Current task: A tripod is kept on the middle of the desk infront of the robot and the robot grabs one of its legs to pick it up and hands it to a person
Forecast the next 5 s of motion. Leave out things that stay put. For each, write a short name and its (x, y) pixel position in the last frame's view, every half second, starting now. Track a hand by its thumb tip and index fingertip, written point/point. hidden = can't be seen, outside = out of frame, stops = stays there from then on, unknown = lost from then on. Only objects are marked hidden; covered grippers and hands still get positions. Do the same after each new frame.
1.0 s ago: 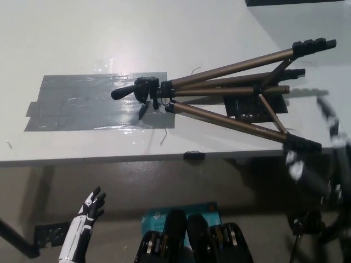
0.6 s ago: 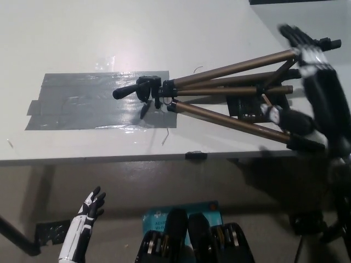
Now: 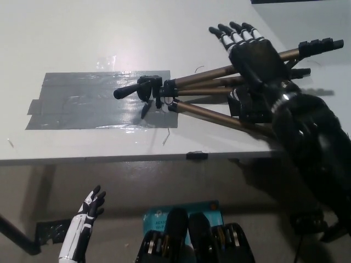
bronze and black tripod: (229, 93) (229, 93) (229, 93) (229, 91) (224, 67) (202, 25) (185, 33) (189, 18) (178, 4) hidden hidden
left robot hand: (103, 209)/(99, 186) (105, 198)/(101, 180) (113, 201)/(103, 181) (113, 201)/(105, 182) (114, 201)/(108, 184) (113, 199)/(108, 181) (114, 197)/(108, 178) (112, 195)/(106, 176) (114, 195)/(106, 175) (116, 197)/(106, 178) (111, 198)/(106, 179)
right robot hand: (231, 94)/(210, 29) (248, 82)/(228, 28) (247, 78)/(233, 41) (244, 78)/(230, 37) (244, 56)/(229, 32) (233, 12)/(220, 0) (218, 26)/(202, 3) (220, 15)/(207, 0) (203, 5)/(200, 0) (196, 44)/(192, 0) (226, 93)/(227, 26)
human hand: outside outside outside outside outside outside (162, 0)/(172, 26) (165, 0)/(172, 10) outside outside outside

